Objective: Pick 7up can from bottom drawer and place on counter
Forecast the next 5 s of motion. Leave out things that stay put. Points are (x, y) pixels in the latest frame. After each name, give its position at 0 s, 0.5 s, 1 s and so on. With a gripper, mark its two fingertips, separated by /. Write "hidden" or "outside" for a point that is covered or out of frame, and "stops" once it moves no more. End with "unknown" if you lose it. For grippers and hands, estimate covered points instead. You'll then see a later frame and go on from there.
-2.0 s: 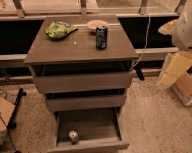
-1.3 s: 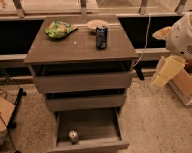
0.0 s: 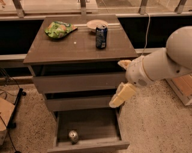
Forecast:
robot gripper: (118, 63)/(112, 105) (116, 68)/(109, 110) (113, 73)/(107, 115) (111, 80)/(105, 121) (109, 91)/(103, 129) (108, 98)/(101, 135) (106, 100)/(99, 134) (102, 101)/(95, 134) (98, 104)/(91, 134) (95, 106)/(89, 135) (95, 107)/(88, 137)

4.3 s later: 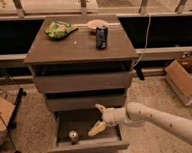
robot gripper: (96, 105)/(89, 134) (95, 107)/(88, 136) (94, 108)/(87, 137) (92, 112)/(84, 139) (89, 113)/(80, 139) (86, 114)/(77, 140) (83, 114)/(73, 140) (79, 115)/(70, 141) (76, 116)/(69, 141) (77, 117)/(69, 142) (78, 118)/(70, 143)

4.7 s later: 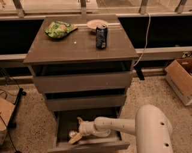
silver 7up can: (73, 137) (73, 137) (73, 137) (74, 136) (74, 134) (73, 134) (74, 132) (75, 127) (75, 118) (74, 109) (70, 100)
robot gripper: (78, 117)/(70, 143) (79, 119)/(70, 143) (80, 120)/(71, 143) (77, 124)/(70, 140) (74, 128)/(70, 137) (73, 127)/(69, 136) (73, 126)/(70, 135) (75, 119)/(71, 130) (75, 110)/(71, 122) (74, 101)/(69, 113) (70, 91)/(65, 105)

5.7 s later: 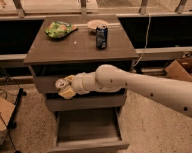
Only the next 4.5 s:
silver 7up can: (64, 88) (66, 84) (65, 74) (65, 63) (67, 53) (70, 45) (77, 38) (82, 39) (82, 39) (81, 39)
robot gripper: (64, 79)/(59, 94) (66, 75)/(60, 89) (66, 64)/(60, 79) (66, 51)/(59, 67) (68, 41)/(61, 58) (71, 32)/(64, 49) (77, 27)/(69, 41) (82, 29)/(75, 41) (83, 30)/(76, 40) (82, 30)/(74, 39)

